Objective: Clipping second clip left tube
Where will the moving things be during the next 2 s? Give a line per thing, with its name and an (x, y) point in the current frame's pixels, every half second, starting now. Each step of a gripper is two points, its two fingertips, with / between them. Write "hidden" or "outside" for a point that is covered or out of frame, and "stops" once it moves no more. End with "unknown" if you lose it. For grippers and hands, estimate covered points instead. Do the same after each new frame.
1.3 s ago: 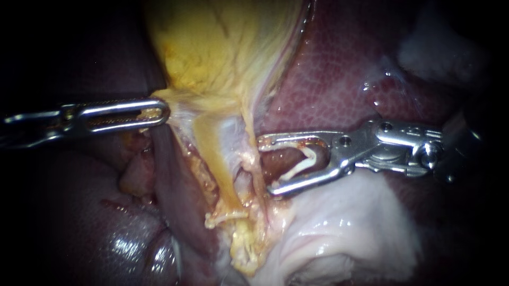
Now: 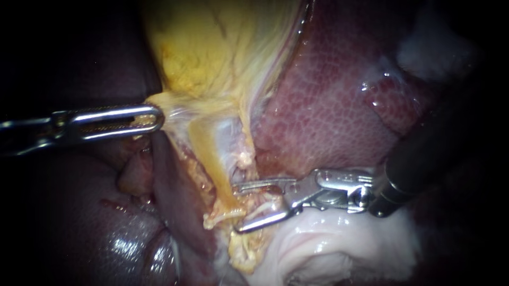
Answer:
white surgical clip: (259, 203) (244, 205) (232, 217) (220, 228) (215, 229)
right gripper: (233, 189)/(236, 230) (221, 189)/(224, 233) (206, 202)/(212, 244) (193, 216)/(201, 250) (191, 230)/(194, 238)

